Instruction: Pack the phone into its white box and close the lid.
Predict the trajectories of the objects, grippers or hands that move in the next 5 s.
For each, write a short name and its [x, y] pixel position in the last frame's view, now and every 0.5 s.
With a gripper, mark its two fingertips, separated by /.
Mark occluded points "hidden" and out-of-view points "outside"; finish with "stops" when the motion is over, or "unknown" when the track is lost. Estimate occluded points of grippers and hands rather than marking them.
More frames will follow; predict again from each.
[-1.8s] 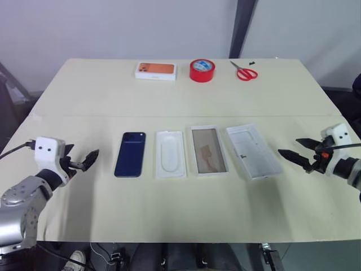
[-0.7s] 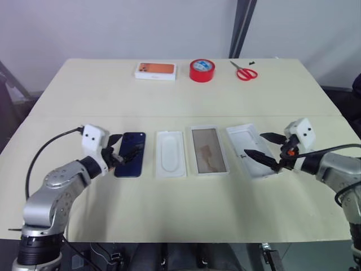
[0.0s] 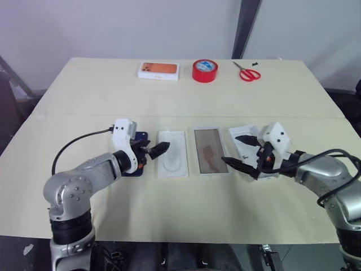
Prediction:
white insert tray: [173, 154] [174, 154] [175, 154] [175, 152] [170, 145] [162, 137] [159, 131] [175, 137] [187, 148] [189, 152] [188, 153]
white box base with brown interior: [212, 151] [212, 151] [212, 151] [212, 151] [205, 151] [198, 152] [191, 153] stops
left gripper: [170, 143]/[151, 141] [172, 147]/[158, 147] [178, 148]/[167, 148] [170, 151]/[166, 150] [161, 145]/[159, 145] [153, 136]/[150, 137] [149, 130]/[146, 132] [164, 136]/[162, 138] [178, 147]/[176, 148] [181, 148]/[179, 152] [185, 139]/[172, 143]
right gripper: [221, 158]/[235, 138] [220, 158]/[233, 138] [220, 158]/[233, 138] [217, 165]/[229, 144] [207, 171]/[215, 154] [195, 175]/[200, 165] [187, 179]/[189, 171] [199, 176]/[202, 155] [209, 169]/[214, 149] [209, 168]/[214, 148] [206, 165]/[211, 145]

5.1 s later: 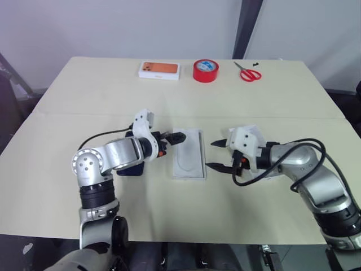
dark blue phone: [133, 154] [129, 154] [129, 154] [129, 154] [129, 154] [129, 154] [127, 155] [129, 154] [128, 153] [133, 152] [140, 144]
left gripper: [186, 137]/[171, 140] [153, 132]/[134, 131] [152, 168]/[137, 152] [155, 168]/[139, 152] [152, 165]/[136, 150] [119, 137]/[100, 140] [128, 147]/[114, 149] [134, 149]/[122, 153] [136, 148]/[126, 155] [135, 152]/[130, 156] [139, 148]/[136, 150]
right gripper: [205, 164]/[210, 144] [184, 140]/[184, 137] [178, 144]/[179, 141] [182, 147]/[183, 145] [184, 156]/[185, 154] [156, 149]/[157, 146] [141, 158]/[142, 155] [137, 161]/[137, 158] [139, 161]/[139, 157] [154, 152]/[155, 149] [174, 146]/[175, 143]

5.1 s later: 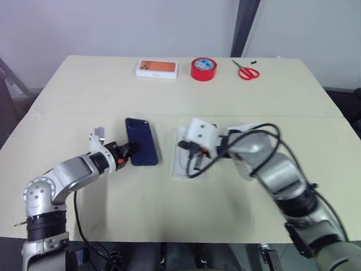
dark blue phone: [142, 142] [186, 150] [188, 153] [187, 152] [187, 153] [187, 154] [195, 155] [206, 158] [219, 167] stops
white insert tray: [189, 152] [188, 153] [188, 153] [188, 154] [187, 154] [187, 154] [195, 155] [206, 158] [219, 167] stops
white box base with brown interior: [189, 154] [188, 154] [188, 155] [188, 155] [187, 155] [187, 155] [195, 156] [206, 159] [219, 168] stops
white box lid with blue phone print: [254, 152] [254, 152] [254, 152] [254, 152] [254, 152] [254, 152] [256, 153] [259, 154] [258, 152] [258, 152] [249, 145]
left gripper: [140, 146]/[137, 149] [185, 152]/[182, 155] [194, 150]/[184, 156] [195, 148]/[181, 152] [189, 143]/[176, 146] [157, 141]/[148, 140] [168, 151]/[166, 152] [190, 156]/[189, 158] [202, 167]/[200, 168] [197, 168]/[196, 166] [184, 161]/[183, 156]
right gripper: [178, 145]/[179, 142] [215, 139]/[217, 137] [216, 143]/[218, 140] [216, 144]/[217, 142] [215, 145]/[216, 143] [216, 148]/[217, 146] [214, 155]/[215, 153] [219, 160]/[220, 158] [233, 171]/[235, 165] [237, 169]/[241, 157] [231, 154]/[236, 142]

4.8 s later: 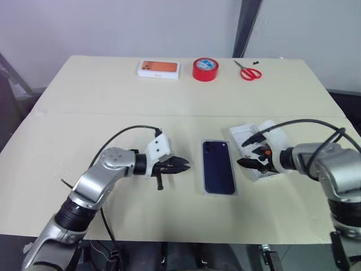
white box lid with blue phone print: [258, 152] [237, 135] [215, 119] [197, 146] [198, 165] [203, 169] [207, 167] [210, 166] [215, 166] [219, 165] [220, 165]
left gripper: [190, 167]/[189, 162] [175, 152]/[173, 148] [160, 138]/[157, 134] [177, 143]/[174, 140] [198, 148]/[195, 144] [197, 144]/[196, 141] [195, 158]/[193, 155] [192, 172]/[191, 168] [196, 168]/[195, 165] [200, 165]/[198, 161] [201, 167]/[199, 163]
right gripper: [237, 161]/[242, 146] [223, 144]/[227, 136] [209, 126]/[212, 126] [196, 140]/[200, 140] [213, 145]/[217, 142] [237, 149]/[239, 147] [233, 155]/[234, 153] [228, 161]/[230, 159] [233, 163]/[234, 160] [236, 167]/[237, 164] [238, 167]/[239, 165]

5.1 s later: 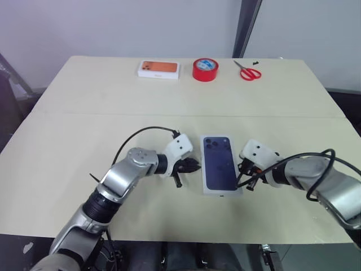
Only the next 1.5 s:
left gripper: [201, 167]/[199, 163] [198, 162]/[196, 158] [210, 154]/[208, 151] [193, 133]/[191, 130]
right gripper: [238, 168]/[239, 165] [247, 167]/[248, 164] [238, 183]/[239, 181] [250, 152]/[252, 150]

